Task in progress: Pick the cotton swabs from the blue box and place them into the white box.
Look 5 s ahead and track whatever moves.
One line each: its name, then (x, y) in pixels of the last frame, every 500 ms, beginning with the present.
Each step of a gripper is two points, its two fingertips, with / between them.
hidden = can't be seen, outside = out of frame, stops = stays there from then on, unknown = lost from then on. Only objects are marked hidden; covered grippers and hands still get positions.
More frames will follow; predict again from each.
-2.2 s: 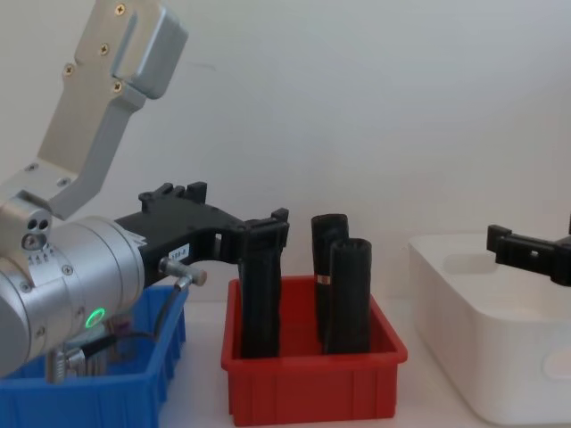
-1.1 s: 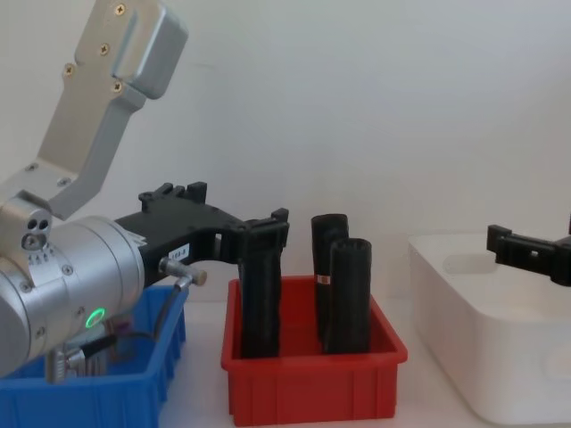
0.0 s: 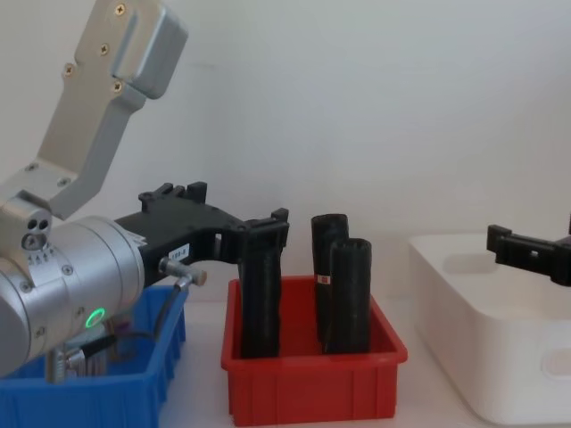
cotton swab jar with teal lid: (81, 359) (81, 359) (81, 359) (81, 359) (81, 359) (81, 359) (80, 359) (87, 347) (119, 314) (158, 275) (197, 237)
left gripper: (281, 223)/(198, 193) (252, 229)/(172, 203) (206, 249)/(130, 230) (161, 278)/(88, 263) (129, 305)/(57, 290) (117, 329)/(46, 314) (107, 332)/(54, 322) (109, 315)/(62, 308) (141, 277)/(95, 270) (180, 234)/(135, 228) (218, 191)/(175, 185)

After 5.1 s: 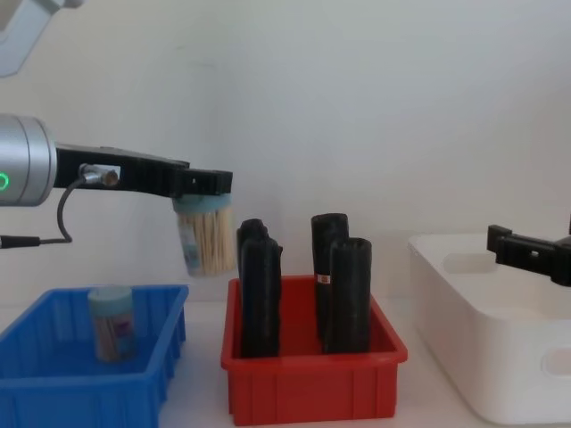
cotton swab jar with teal lid: (204, 229) (237, 223) (269, 217) (290, 213) (291, 213) (292, 212) (291, 212) (289, 213) (285, 212) (288, 211) (320, 209)
left gripper: (226, 183)/(183, 177) (257, 175)/(217, 169) (289, 166)/(251, 162) (309, 161)/(273, 158) (312, 161)/(275, 157) (312, 160)/(276, 157) (312, 160)/(276, 157) (312, 160)/(276, 157) (310, 160)/(273, 157) (318, 162)/(257, 152) (320, 162)/(253, 151)
right gripper: (495, 238)/(569, 224) (483, 237)/(560, 220) (471, 236)/(550, 217) (442, 231)/(517, 207) (376, 220)/(445, 190) (326, 223)/(391, 188) (293, 235)/(356, 200) (272, 241)/(330, 212) (264, 239)/(314, 217) (267, 237)/(316, 215) (298, 233)/(348, 213)

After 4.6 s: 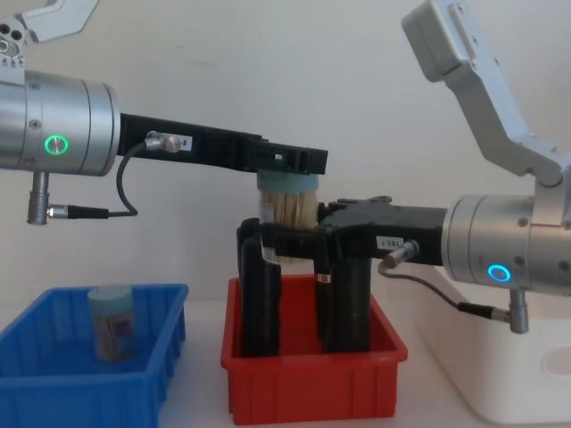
cotton swab jar with teal lid: (288, 211) (327, 209) (418, 202) (501, 223) (559, 283) (569, 352) stops
left gripper: (320, 162)/(253, 151) (320, 162)/(253, 151) (320, 162)/(253, 151) (320, 162)/(253, 151) (320, 162)/(253, 151) (320, 162)/(253, 151) (320, 162)/(253, 151) (320, 162)/(253, 151) (313, 184)/(250, 165) (303, 206)/(233, 180) (294, 214)/(217, 186)
right gripper: (268, 236)/(317, 215) (306, 233)/(356, 213) (395, 226)/(444, 210) (477, 243)/(523, 230) (528, 260)/(569, 250) (531, 265)/(569, 256) (530, 251)/(569, 241) (530, 245)/(569, 235) (522, 246)/(569, 234) (507, 245)/(569, 231) (501, 242)/(569, 228)

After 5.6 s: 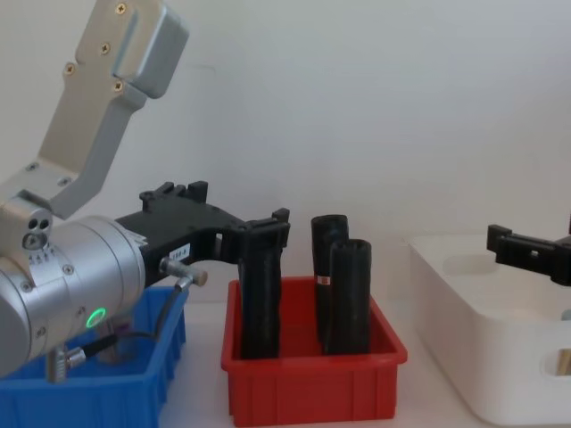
black roll of bags: (349, 309) (349, 309) (349, 309) (349, 309) (349, 309) (349, 309) (349, 309) (342, 306) (349, 292) (374, 252) (430, 214)
right gripper: (495, 238)/(569, 224) (494, 238)/(569, 224) (478, 242)/(558, 225) (428, 259)/(498, 240) (378, 277)/(440, 255) (343, 300)/(401, 274) (321, 312)/(375, 286) (316, 301)/(359, 284) (326, 281)/(367, 269) (355, 240)/(396, 228) (412, 198)/(457, 189)

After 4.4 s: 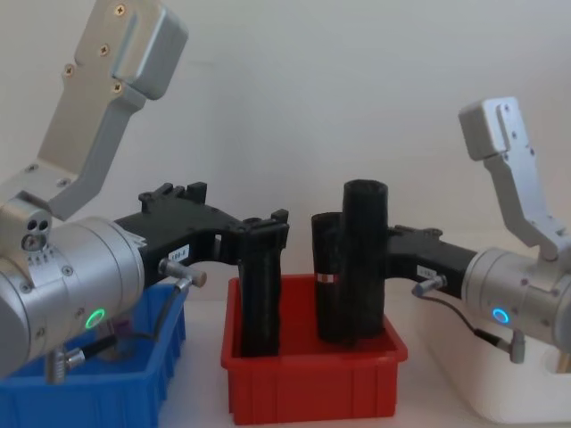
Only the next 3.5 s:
black roll of bags: (362, 259) (419, 221) (476, 183) (515, 187) (533, 286) (539, 346) stops
right gripper: (344, 249)/(384, 236) (400, 207)/(445, 197) (457, 165)/(506, 158) (495, 167)/(545, 162) (498, 190)/(557, 182) (492, 197)/(560, 186) stops

